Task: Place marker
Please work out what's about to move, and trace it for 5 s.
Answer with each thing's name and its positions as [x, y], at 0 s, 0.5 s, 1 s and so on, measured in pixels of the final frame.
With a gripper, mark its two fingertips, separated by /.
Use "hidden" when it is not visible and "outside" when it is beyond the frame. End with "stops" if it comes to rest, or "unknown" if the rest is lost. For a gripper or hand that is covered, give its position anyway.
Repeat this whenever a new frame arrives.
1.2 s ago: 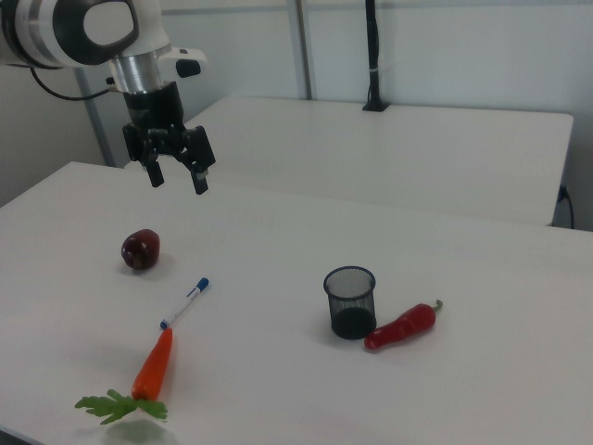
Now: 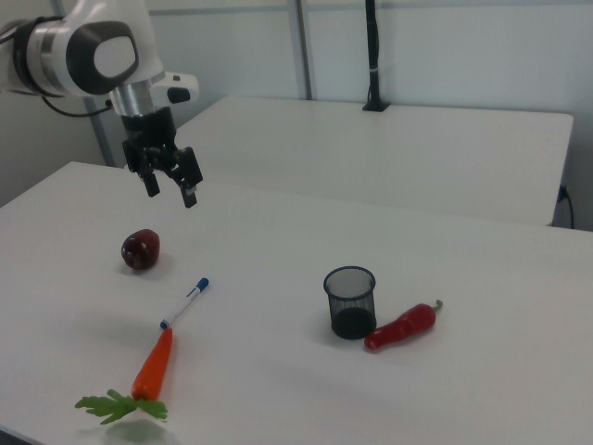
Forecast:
white marker with blue cap: [184, 303] [184, 303] [184, 303] [184, 303] [184, 303] [184, 303] [184, 298] [187, 277] [207, 247] [240, 222] [301, 218]
gripper: [190, 206]/[156, 196] [183, 240]/[150, 231] [194, 269]/[163, 257] [202, 287]/[173, 275] [203, 299]/[183, 290] [197, 300]/[187, 296] [195, 298]/[189, 296] [196, 274]/[190, 272] [193, 236]/[187, 234] [249, 222]/[244, 220] [320, 208]/[314, 206]

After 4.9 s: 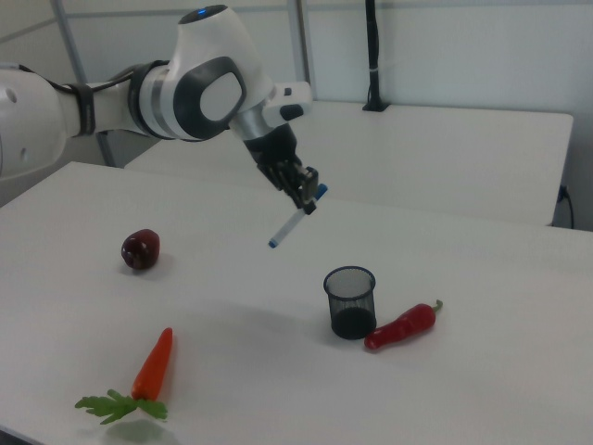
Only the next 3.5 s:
white marker with blue cap: [298, 216] [322, 232] [345, 248] [363, 264] [356, 287] [355, 292] stops
gripper: [312, 210]/[306, 208] [370, 205]/[363, 203] [378, 241]/[372, 239] [375, 255]/[368, 253] [381, 258]/[355, 249] [359, 228]/[326, 218] [287, 202]/[257, 196] [217, 195]/[184, 190]

